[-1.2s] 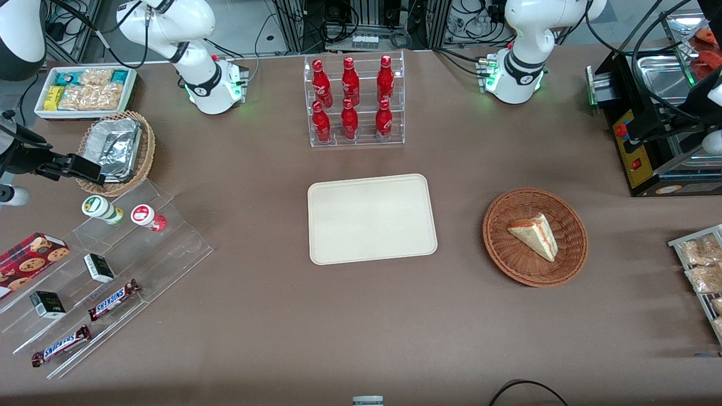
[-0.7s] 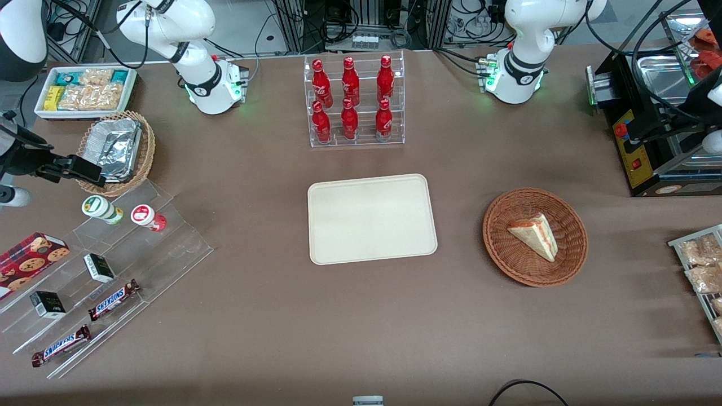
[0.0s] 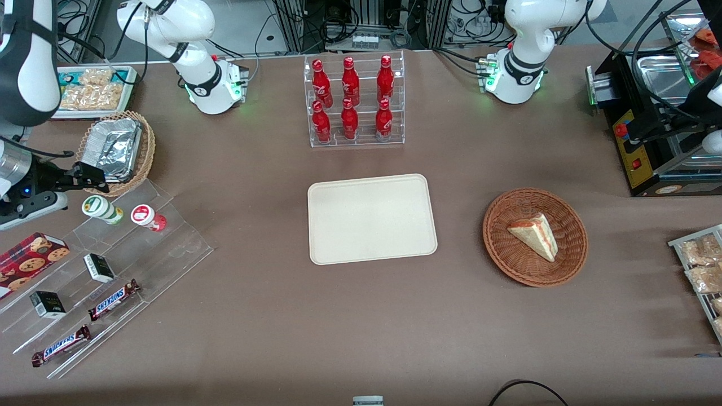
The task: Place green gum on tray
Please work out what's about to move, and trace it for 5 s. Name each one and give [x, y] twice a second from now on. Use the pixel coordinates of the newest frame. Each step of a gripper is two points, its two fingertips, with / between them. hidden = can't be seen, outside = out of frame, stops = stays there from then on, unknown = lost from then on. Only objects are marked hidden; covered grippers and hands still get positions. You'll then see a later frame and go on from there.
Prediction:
green and white gum bottle: [103, 210] [103, 210] [103, 210] [103, 210] [103, 210] [103, 210] [103, 210] [103, 204] [145, 190] [194, 180] hidden
black robot gripper: [107, 188]/[102, 173] [105, 196]/[100, 181] [106, 198]/[102, 183] [106, 202]/[110, 187] [108, 210]/[116, 196] [107, 211]/[114, 198] [105, 212]/[112, 200] [104, 208]/[111, 195] [144, 194]/[151, 179] [240, 180]/[248, 166] [328, 184]/[336, 174]

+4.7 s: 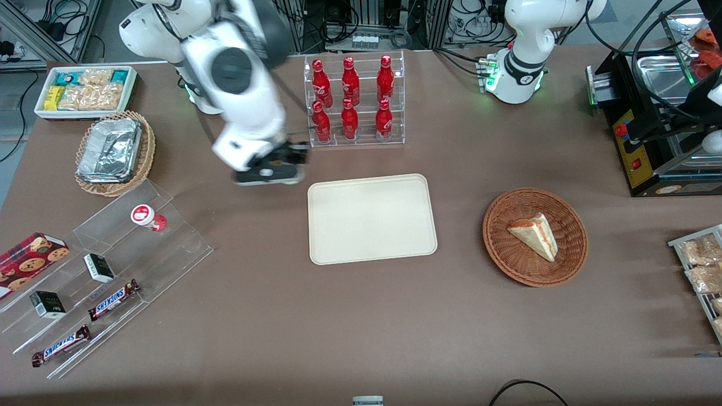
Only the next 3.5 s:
black robot gripper: [288, 176]/[296, 165] [361, 190]/[369, 182] [365, 206]/[376, 200] [361, 207]/[377, 200] [356, 207]/[378, 200] [351, 206]/[378, 200] [273, 188]/[288, 176] [195, 168]/[197, 152]

